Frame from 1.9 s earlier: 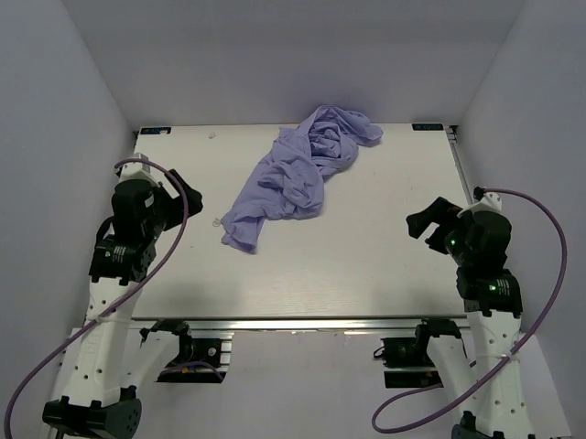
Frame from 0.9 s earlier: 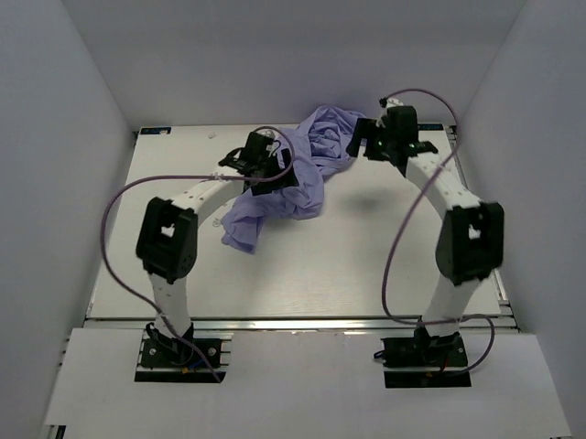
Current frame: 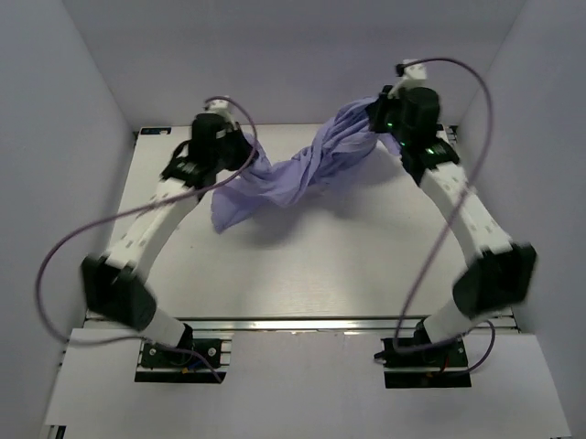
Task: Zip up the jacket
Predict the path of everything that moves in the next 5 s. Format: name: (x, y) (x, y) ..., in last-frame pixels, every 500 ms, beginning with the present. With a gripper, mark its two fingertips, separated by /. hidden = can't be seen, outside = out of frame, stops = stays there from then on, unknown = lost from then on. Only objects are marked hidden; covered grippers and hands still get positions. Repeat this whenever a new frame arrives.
lavender jacket: (300, 165) (335, 201) (321, 210) (307, 219) (300, 224) (300, 224) (307, 211) (308, 208) (311, 214) (317, 219) (317, 219)
robot's left gripper: (256, 152)/(256, 152) (183, 131)/(183, 131) (232, 153)/(237, 150) (202, 199)/(228, 184) (212, 304)/(237, 289) (217, 313)/(242, 297) (235, 289)/(260, 275) (247, 260)/(272, 250) (219, 288)/(246, 276) (225, 280)/(251, 268) (261, 153)/(289, 153)
robot's right gripper: (369, 107)/(369, 107) (450, 113)/(450, 113) (364, 157)/(388, 156) (374, 191)/(403, 193) (371, 217)/(397, 222) (368, 180)/(392, 187) (369, 179)/(375, 181) (392, 136)/(392, 136) (344, 250)/(352, 249) (374, 190)/(380, 191) (342, 153)/(370, 154)

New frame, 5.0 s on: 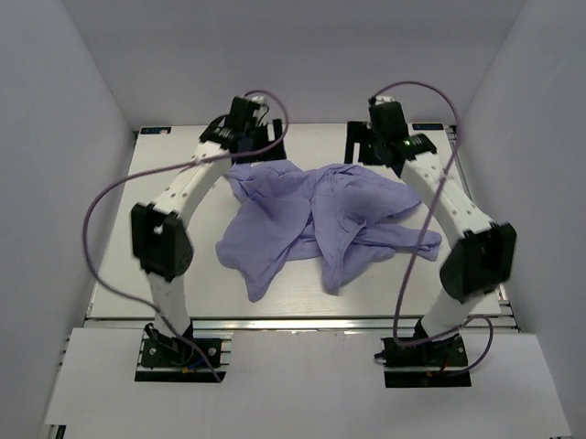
lavender jacket: (317, 219) (316, 220) (313, 195) (291, 223) (227, 284) (246, 280) (249, 279) (257, 263) (313, 228) (351, 218) (322, 224)
robot's left gripper: (256, 161)/(284, 158) (279, 186)/(286, 187) (275, 144)/(275, 144) (178, 163)/(178, 163) (220, 153)/(220, 153) (217, 158)/(217, 158) (205, 164)/(205, 164) (191, 157)/(191, 157) (222, 160)/(222, 160) (204, 162)/(204, 162) (256, 139)/(256, 139)
robot's right gripper: (347, 158)/(376, 159) (345, 179)/(345, 179) (369, 132)/(369, 132) (488, 148)/(488, 148) (442, 136)/(442, 136) (326, 277)/(339, 266) (290, 307)/(314, 296) (306, 258)/(306, 258) (446, 130)/(446, 130) (519, 73)/(519, 73) (388, 90)/(388, 90)

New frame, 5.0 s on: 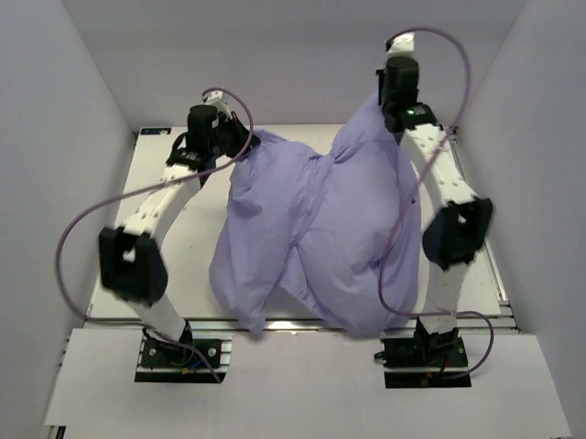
lavender jacket: (322, 225) (315, 205) (315, 205) (315, 205) (315, 205) (318, 204) (311, 200) (309, 203) (309, 204) (314, 199) (321, 195)
robot's left gripper: (257, 139)/(257, 139) (251, 155)/(270, 144) (218, 177)/(241, 168) (215, 245)/(238, 233) (210, 258)/(234, 244) (212, 253)/(235, 239) (203, 251)/(228, 237) (197, 259)/(222, 244) (206, 270)/(231, 255) (223, 270)/(246, 255) (256, 274)/(280, 263)
robot's right gripper: (392, 86)/(392, 86) (368, 130)/(394, 131) (385, 216)/(411, 223) (425, 245)/(445, 266) (427, 233)/(441, 249) (427, 243)/(427, 243) (361, 214)/(361, 214) (288, 276)/(316, 268) (328, 272)/(353, 273) (344, 246)/(366, 254) (378, 217)/(400, 227)

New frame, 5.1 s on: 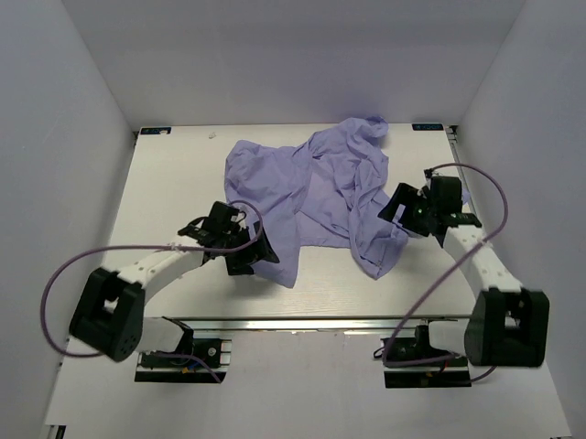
robot's left gripper: (254, 270)/(277, 260) (238, 248)/(264, 238) (233, 252)/(260, 242) (234, 253)/(260, 243) (231, 262)/(256, 251) (226, 269)/(252, 258) stops
robot's right gripper: (379, 215)/(402, 224) (372, 246)/(386, 251) (377, 253)/(385, 256) (378, 239)/(378, 239) (321, 280)/(321, 280) (304, 293)/(323, 286) (317, 294)/(345, 290) (321, 294)/(343, 291) (324, 290)/(331, 289) stops

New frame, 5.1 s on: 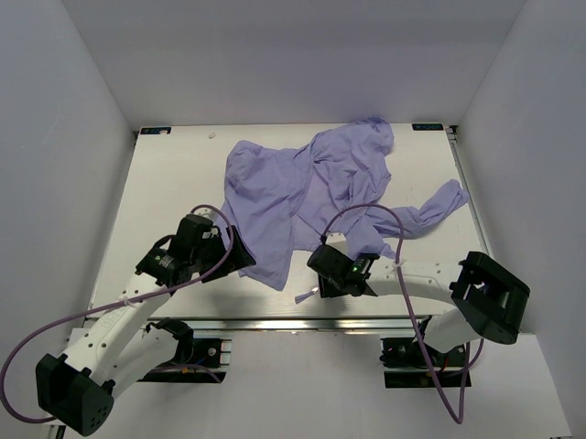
robot's left gripper: (228, 272)/(254, 262) (229, 273)/(255, 263) (240, 287)/(269, 285) (253, 282)/(278, 288) (263, 282)/(280, 287) (266, 284)/(278, 287) (284, 280)/(287, 281) (291, 274)/(291, 274) (300, 239)/(300, 239) stops
robot's right gripper: (323, 290)/(334, 288) (326, 285)/(326, 285) (335, 277)/(335, 277) (337, 276)/(337, 276) (342, 277)/(342, 277) (343, 280)/(343, 280) (344, 284)/(344, 284) (338, 280)/(338, 280) (326, 266)/(326, 266) (321, 257)/(321, 257) (320, 251)/(320, 251)

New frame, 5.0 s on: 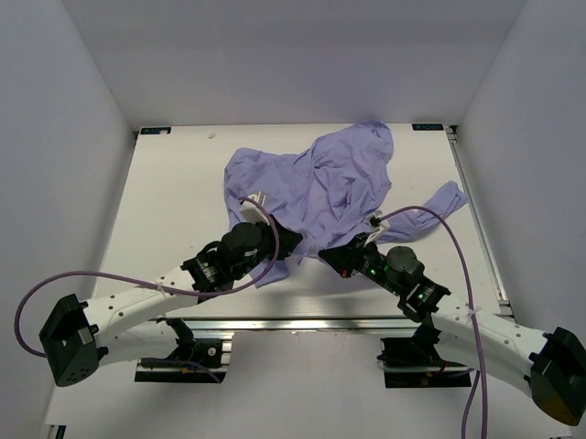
robot's left gripper: (300, 235)/(300, 235) (300, 237)/(300, 237) (301, 239)/(301, 239) (300, 238)/(300, 238) (300, 238)/(300, 238) (301, 239)/(301, 239) (299, 243)/(299, 243) (295, 238)/(295, 238) (298, 237)/(298, 237) (299, 237)/(299, 237) (287, 259)/(287, 259)
robot's right gripper: (320, 251)/(320, 251) (319, 248)/(319, 248) (319, 246)/(319, 246) (318, 247)/(318, 247) (318, 246)/(318, 246) (316, 242)/(316, 242) (316, 237)/(316, 237) (316, 251)/(316, 251) (312, 250)/(312, 250) (312, 247)/(312, 247) (330, 292)/(330, 292)

